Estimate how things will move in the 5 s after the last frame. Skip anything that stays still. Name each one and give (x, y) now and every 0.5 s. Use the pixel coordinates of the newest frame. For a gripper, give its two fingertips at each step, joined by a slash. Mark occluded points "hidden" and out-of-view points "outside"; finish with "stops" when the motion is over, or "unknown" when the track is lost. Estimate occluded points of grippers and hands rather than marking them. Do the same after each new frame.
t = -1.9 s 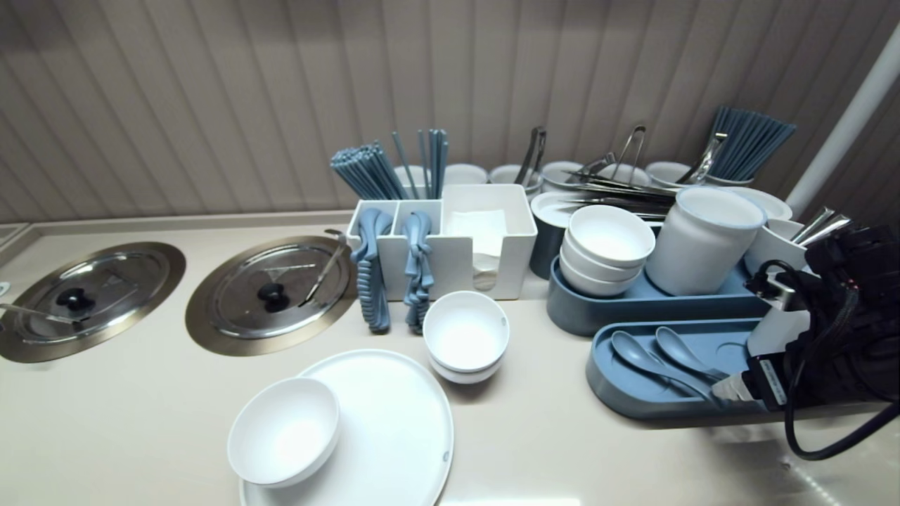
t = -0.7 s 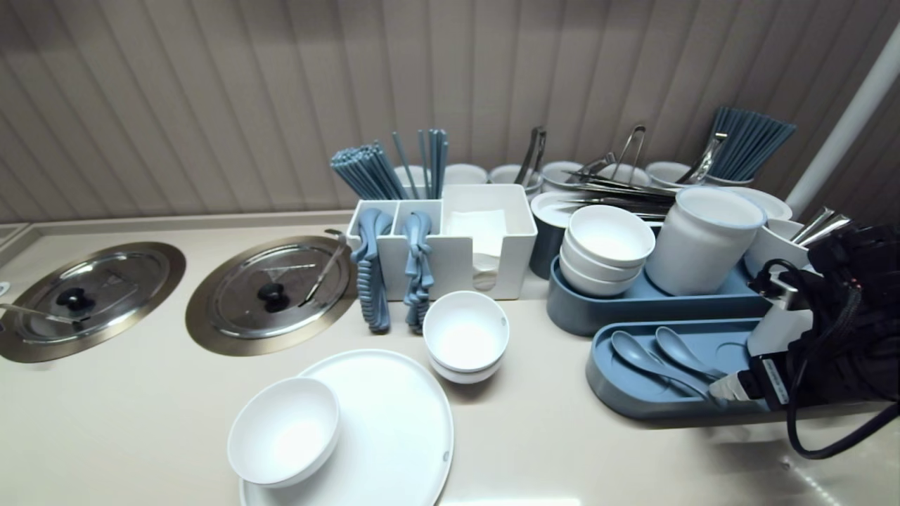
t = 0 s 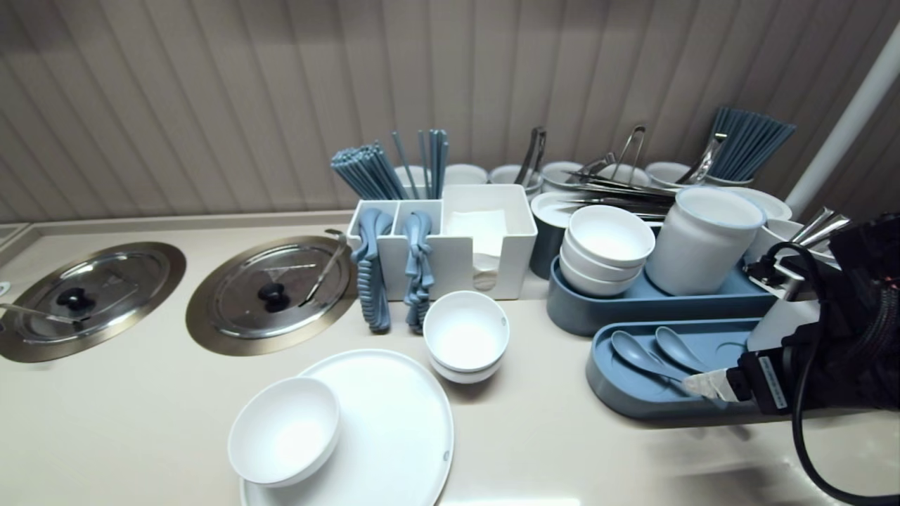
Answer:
robot's right gripper: (697, 394)/(775, 381) (667, 414)/(741, 400) (654, 411)/(728, 399) (638, 418)/(712, 407) (624, 425)/(698, 413) (665, 400)/(743, 389) (707, 394)/(787, 384) (701, 406)/(779, 395) (697, 413)/(774, 402) (706, 415)/(765, 407) (731, 411)/(734, 410)

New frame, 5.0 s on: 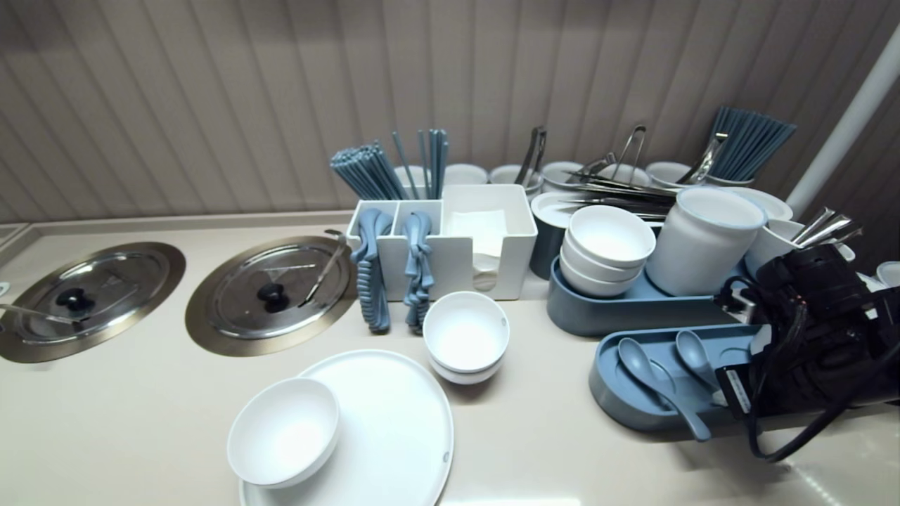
blue soup spoon: (706, 371) (707, 363) (684, 318) (659, 270) (635, 232) (617, 253) (602, 262) (599, 266) (600, 269) (595, 274) (589, 280)
blue soup spoon: (655, 382) (655, 382) (655, 382) (655, 382) (655, 382) (655, 382) (642, 360) (647, 352) (668, 349) (732, 346) (796, 342)
blue oblong tray: (751, 372) (751, 372) (751, 372) (751, 372) (751, 372) (751, 372) (739, 352) (746, 344) (766, 341) (824, 339) (883, 336)
blue chopstick: (440, 190) (440, 190) (440, 190) (440, 190) (440, 190) (440, 190) (440, 186) (445, 183) (459, 181) (512, 182) (565, 183)
large white plate: (346, 443) (346, 443) (346, 443) (346, 443) (346, 443) (346, 443) (352, 425) (363, 420) (385, 420) (464, 420) (543, 419)
small white bowl: (284, 432) (284, 432) (284, 432) (284, 432) (284, 432) (284, 432) (295, 406) (307, 399) (329, 400) (413, 399) (496, 398)
robot's right gripper: (731, 411)/(734, 410) (731, 402)/(734, 402) (750, 364)/(753, 364) (708, 316)/(711, 315) (660, 271)/(663, 270) (641, 291)/(643, 290) (629, 301)/(632, 300) (628, 303)/(631, 302) (628, 304)/(630, 303) (622, 308)/(625, 306) (619, 316)/(622, 315)

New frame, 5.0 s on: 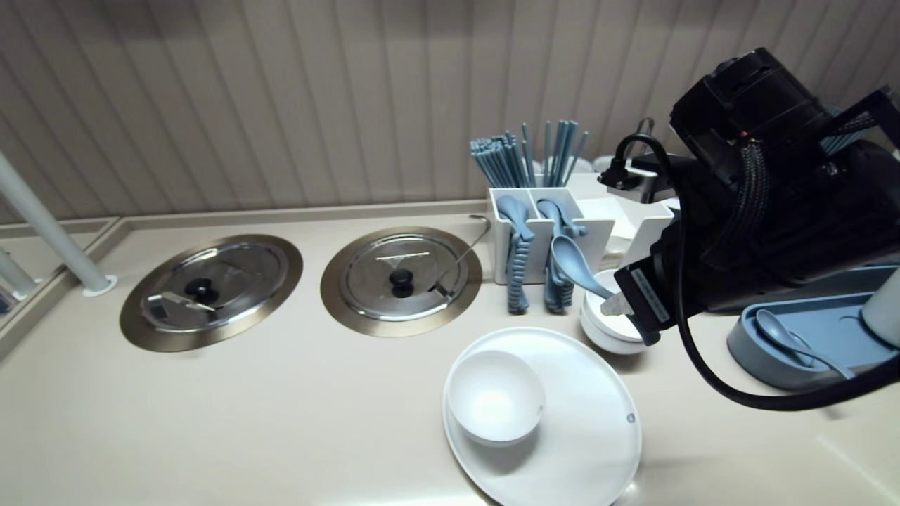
blue soup spoon: (589, 280) (562, 327) (542, 370) (535, 388) (532, 401) stops
blue soup spoon: (796, 342) (822, 350) stops
small white bowl: (496, 398) (515, 394) stops
robot's right gripper: (619, 316)/(622, 315) (594, 364)/(596, 362) (575, 409)/(577, 407) (569, 426)/(571, 423) (566, 438)/(568, 435) (551, 452)/(579, 418) (530, 447)/(578, 395) (536, 421)/(594, 366) (539, 412)/(601, 357) (556, 401)/(587, 372) (597, 346)/(598, 345)

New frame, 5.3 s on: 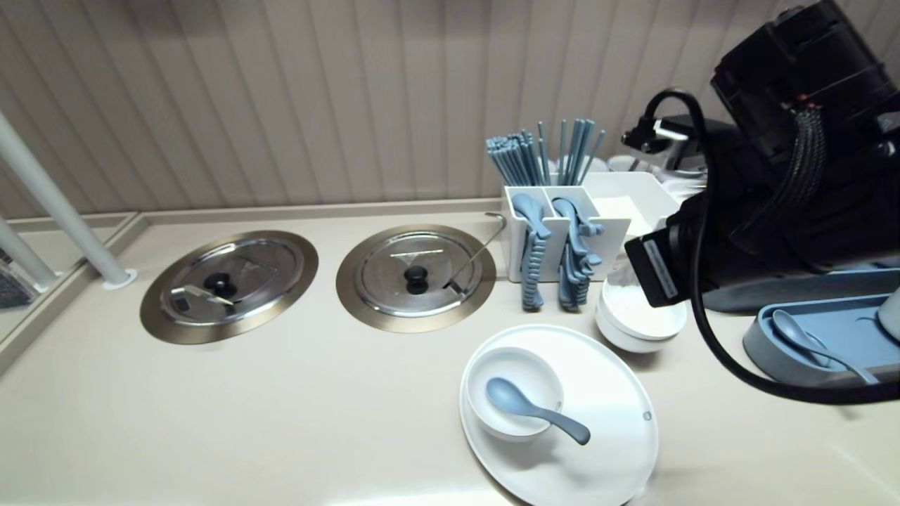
blue soup spoon: (532, 408) (532, 408) (532, 408) (536, 427) (541, 449) (544, 461) stops
blue soup spoon: (820, 349) (820, 349) (820, 349) (831, 361) (844, 376) (851, 384) stops
blue oblong tray: (892, 339) (892, 339) (892, 339) (894, 352) (897, 367) (899, 375) stops
blue chopstick: (579, 183) (579, 183) (579, 183) (584, 189) (589, 196) stops
large white plate: (558, 416) (558, 416) (558, 416) (564, 432) (570, 450) (574, 460) stops
small white bowl: (513, 394) (513, 394) (513, 394) (517, 412) (522, 433) (525, 444) stops
robot's right gripper: (624, 286)/(625, 285) (638, 155)/(639, 154) (684, 105)/(685, 105) (672, 121)/(673, 121) (668, 125)/(669, 125) (651, 137)/(656, 137) (622, 155)/(672, 151) (608, 162)/(668, 161) (597, 169)/(657, 171) (591, 170)/(652, 173) (603, 170)/(635, 172)

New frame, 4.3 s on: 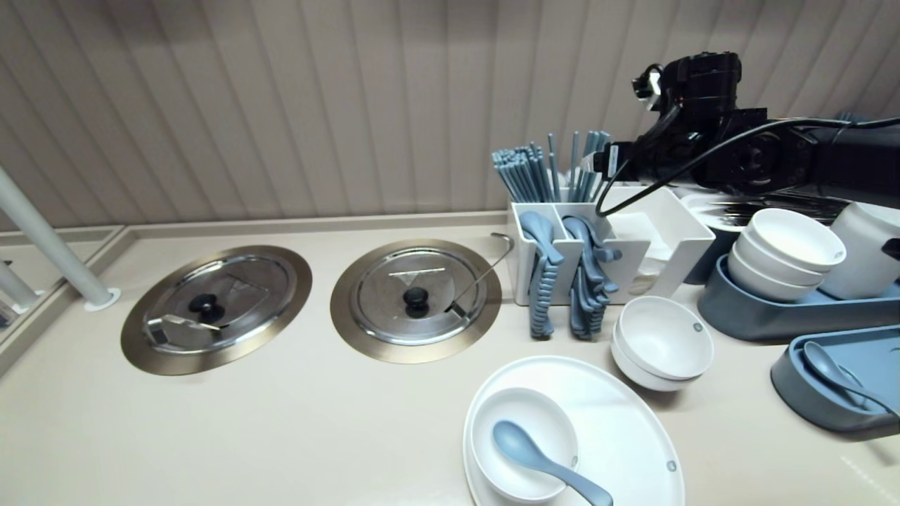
blue chopstick: (592, 200) (592, 200) (591, 201) (591, 200) (607, 179) (640, 141) (681, 128) (702, 157) (724, 187) (708, 240) (678, 301)
robot's right gripper: (594, 170)/(654, 173) (595, 167)/(646, 171) (616, 172)/(618, 173) (617, 169)/(619, 169) (640, 137)/(642, 137) (687, 90)/(689, 90) (728, 68)/(730, 69) (738, 73)/(740, 73) (744, 119)/(746, 119) (695, 189)/(696, 189) (664, 238)/(665, 237)

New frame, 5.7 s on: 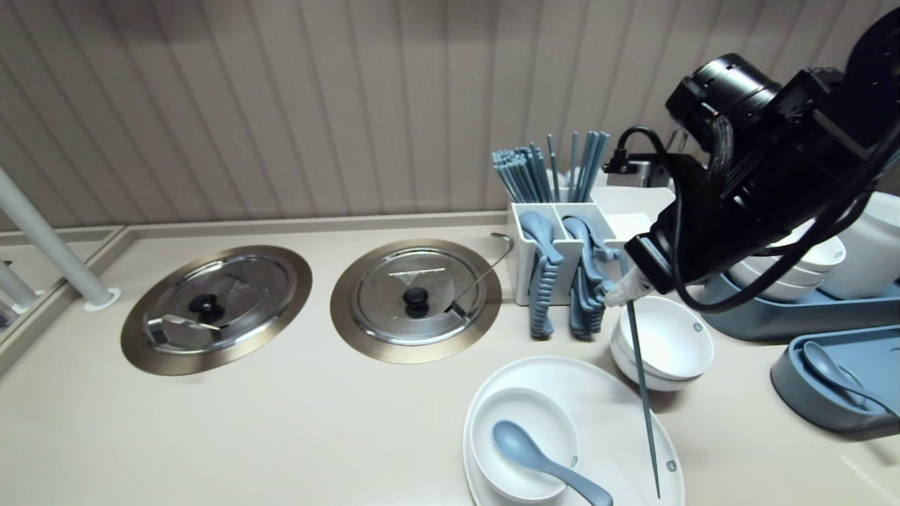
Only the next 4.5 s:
blue chopstick: (640, 371) (620, 414) (615, 415) (615, 421) (617, 424) (617, 426) (617, 427) (612, 429) (602, 432) (592, 436)
robot's right gripper: (618, 306)/(620, 306) (589, 340)/(590, 340) (580, 352)/(581, 351) (576, 358)/(577, 358) (576, 363)/(577, 362) (574, 362)/(575, 361) (574, 365)/(575, 364) (575, 368)/(576, 367) (561, 373)/(587, 360) (556, 364)/(598, 344)

